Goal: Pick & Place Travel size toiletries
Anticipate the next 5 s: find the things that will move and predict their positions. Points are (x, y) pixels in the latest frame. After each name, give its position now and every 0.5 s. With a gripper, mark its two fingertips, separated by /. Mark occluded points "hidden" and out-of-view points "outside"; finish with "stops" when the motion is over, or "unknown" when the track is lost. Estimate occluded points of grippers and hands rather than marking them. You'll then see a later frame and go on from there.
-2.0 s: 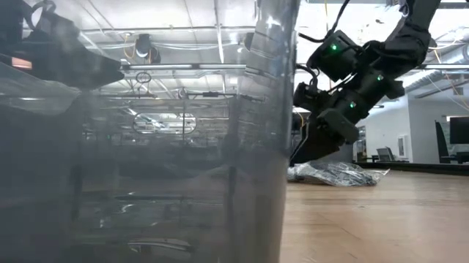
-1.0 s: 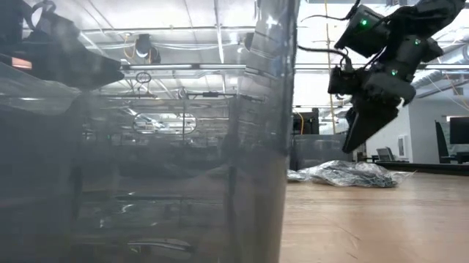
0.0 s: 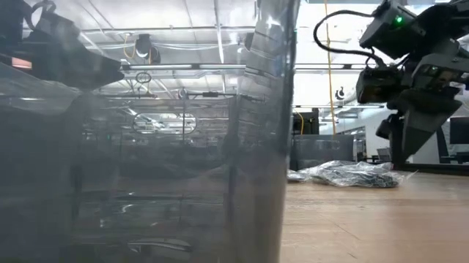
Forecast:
small clear bottle with white cap: hidden hidden hidden hidden hidden hidden hidden hidden (341, 126) (331, 115) (322, 103)
robot's right gripper: (404, 149)/(394, 159) (389, 147)/(380, 150) (372, 161)/(357, 160) (370, 179)/(357, 176) (369, 180)/(360, 177) (367, 179)/(361, 178) (364, 177)/(360, 176) (353, 159)/(350, 159) (339, 131)/(337, 131) (329, 113)/(329, 113) (320, 106)/(321, 106)

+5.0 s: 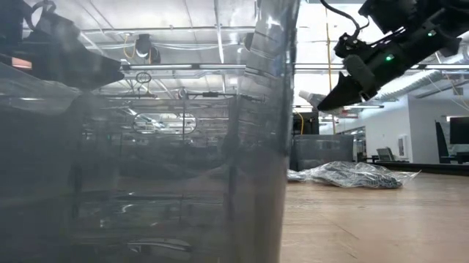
small clear bottle with white cap: (322, 103) (320, 113) (317, 123) (316, 130) (315, 131) (322, 146) (327, 146) stops
robot's right gripper: (320, 106)/(321, 106) (315, 103)/(317, 102) (314, 123)/(316, 123) (316, 133)/(318, 133) (315, 133)/(318, 132) (313, 133)/(320, 132) (298, 105)/(303, 107) (312, 84)/(305, 92) (342, 150)/(328, 148) (358, 174)/(338, 170) (355, 174)/(341, 171)

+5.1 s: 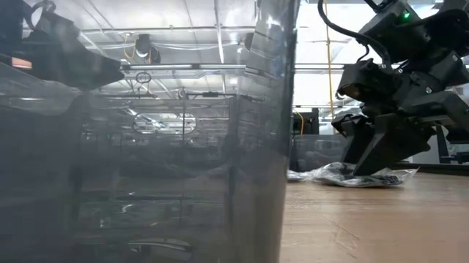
dark comb in plastic bag: (360, 176) (356, 175) (354, 174) (351, 172) (348, 165) (343, 138) (335, 116) (321, 117) (310, 117) (303, 115) (296, 112)
robot's right gripper: (354, 173)/(342, 171) (351, 173)/(345, 171) (348, 172)/(347, 172) (347, 172)/(347, 172) (339, 153)/(339, 153) (329, 111)/(329, 111) (329, 109)/(329, 109) (316, 108)/(316, 108) (312, 108)/(312, 108) (292, 91)/(292, 91) (286, 96)/(286, 96)

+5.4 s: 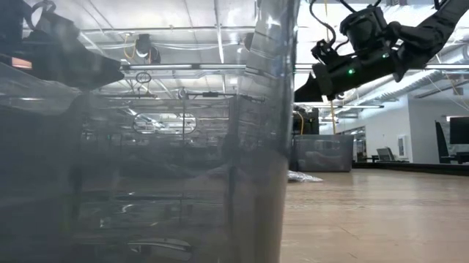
robot's right gripper: (288, 99)/(288, 99) (272, 89)/(272, 89) (265, 128)/(265, 128) (266, 136)/(266, 136) (265, 133)/(267, 133) (254, 99)/(257, 101) (254, 70)/(252, 75) (279, 117)/(276, 120) (276, 132)/(271, 134) (269, 150)/(264, 149) (279, 180)/(274, 177)

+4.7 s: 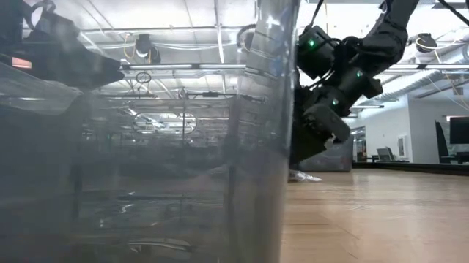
brown comb in plastic wrapper: (284, 176) (282, 177) (280, 175) (279, 175) (279, 175) (280, 175) (282, 175) (301, 163) (320, 150) (340, 137) (346, 125)
robot's right gripper: (274, 168)/(269, 166) (283, 182)/(277, 180) (284, 184)/(280, 182) (282, 183)/(280, 182) (281, 183)/(281, 183) (281, 183)/(281, 183) (282, 179)/(282, 179) (290, 147)/(289, 147) (315, 132)/(315, 132) (334, 129)/(334, 129) (339, 118)/(339, 118)

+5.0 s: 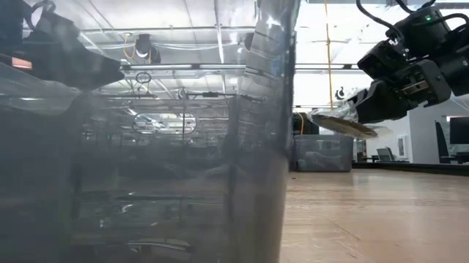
brown comb in plastic wrapper: (346, 124) (345, 123) (336, 107) (332, 94) (326, 90) (318, 95) (319, 96) (311, 85) hidden hidden hidden
robot's right gripper: (339, 118)/(339, 118) (338, 116)/(338, 116) (331, 101)/(331, 101) (326, 84)/(326, 84) (322, 81)/(322, 81) (319, 91)/(319, 91) (319, 90)/(319, 90) (301, 81)/(301, 81) (269, 94)/(269, 94) (264, 135)/(264, 135) (263, 134)/(264, 134)

